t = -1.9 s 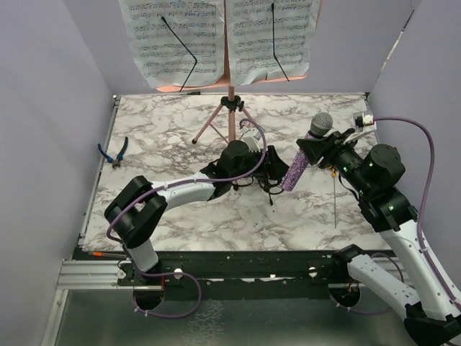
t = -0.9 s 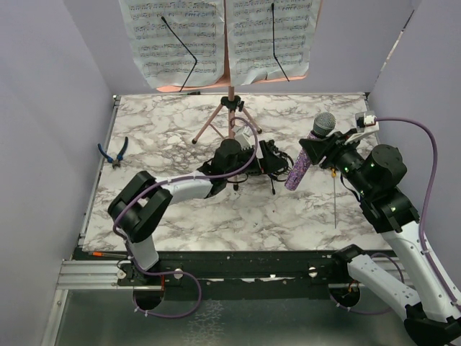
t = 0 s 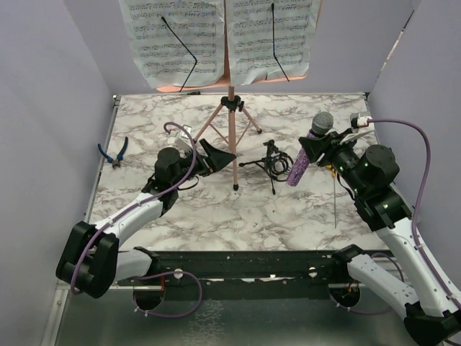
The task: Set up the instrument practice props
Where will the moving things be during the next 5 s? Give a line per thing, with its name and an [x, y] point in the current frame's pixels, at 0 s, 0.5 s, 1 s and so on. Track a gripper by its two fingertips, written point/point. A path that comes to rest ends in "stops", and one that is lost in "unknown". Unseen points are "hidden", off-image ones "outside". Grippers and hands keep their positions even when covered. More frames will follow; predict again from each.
purple glitter microphone: [309, 149] [299, 147] [297, 151] [296, 154] [289, 156] [273, 164] [266, 178] [264, 182] [268, 182] [284, 175] [302, 167]
robot's left gripper: [223, 160]/[236, 156] [212, 157]/[221, 152] [255, 167]/[265, 181] [288, 184]/[291, 192] [278, 184]/[282, 191] [256, 189]/[260, 197] [246, 204]/[250, 213] [245, 205]/[249, 214] [240, 192]/[251, 212] [231, 182]/[249, 198] [226, 176]/[247, 186]
robot's right gripper: [303, 136]/[313, 134] [292, 137]/[301, 133] [287, 144]/[293, 138] [288, 148]/[293, 143] [282, 154]/[294, 143] [273, 173]/[283, 156] [272, 179]/[273, 162] [268, 177]/[270, 169] [270, 176]/[273, 167] [291, 164]/[300, 155] [315, 153]/[329, 148]

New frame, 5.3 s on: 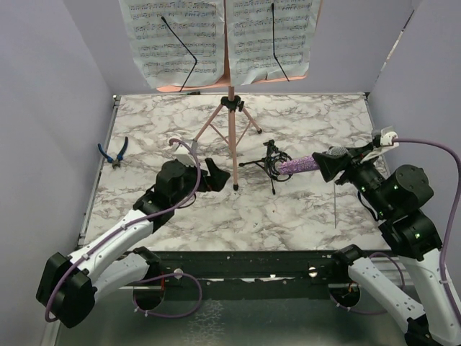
purple glitter microphone: [313, 161] [308, 158] [302, 156] [305, 156] [307, 156] [306, 155] [305, 155] [305, 155] [304, 156] [302, 157] [295, 159]
robot's left gripper: [210, 172]/[230, 174] [184, 162]/[205, 160] [178, 164]/[200, 164] stops
robot's right gripper: [315, 151]/[329, 146] [309, 149]/[323, 144] [304, 143]/[318, 139] [308, 144]/[322, 140] [312, 145]/[327, 141] [308, 146]/[322, 143] [304, 143]/[318, 140] [303, 140]/[317, 137] [304, 139]/[319, 134] [297, 148]/[310, 143] [290, 150]/[303, 146]

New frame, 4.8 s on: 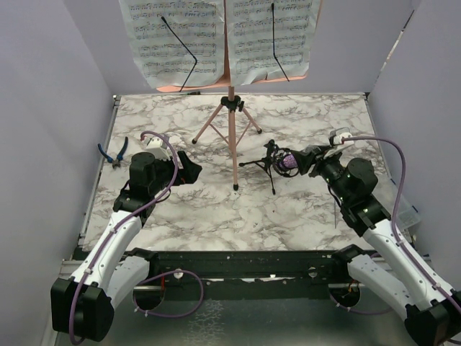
purple glitter microphone: [300, 157] [289, 160] [288, 160] [288, 157] [287, 152] stops
robot's left gripper: [180, 167]/[201, 166] [180, 167]/[201, 166] [180, 167]/[201, 166] [180, 166]/[200, 166] [180, 166]/[200, 165] [179, 166]/[200, 166] [178, 165]/[199, 165] [163, 159]/[185, 155] [131, 179]/[151, 166] [129, 177]/[153, 166] [142, 172]/[166, 167]
robot's right gripper: [294, 150]/[307, 145] [287, 149]/[299, 145] [284, 147]/[300, 142] [274, 135]/[297, 130] [271, 128]/[293, 125] [281, 119]/[304, 117] [307, 121]/[325, 128] [321, 152]/[340, 164] [331, 165]/[353, 174] [334, 166]/[356, 175] [332, 161]/[355, 168]

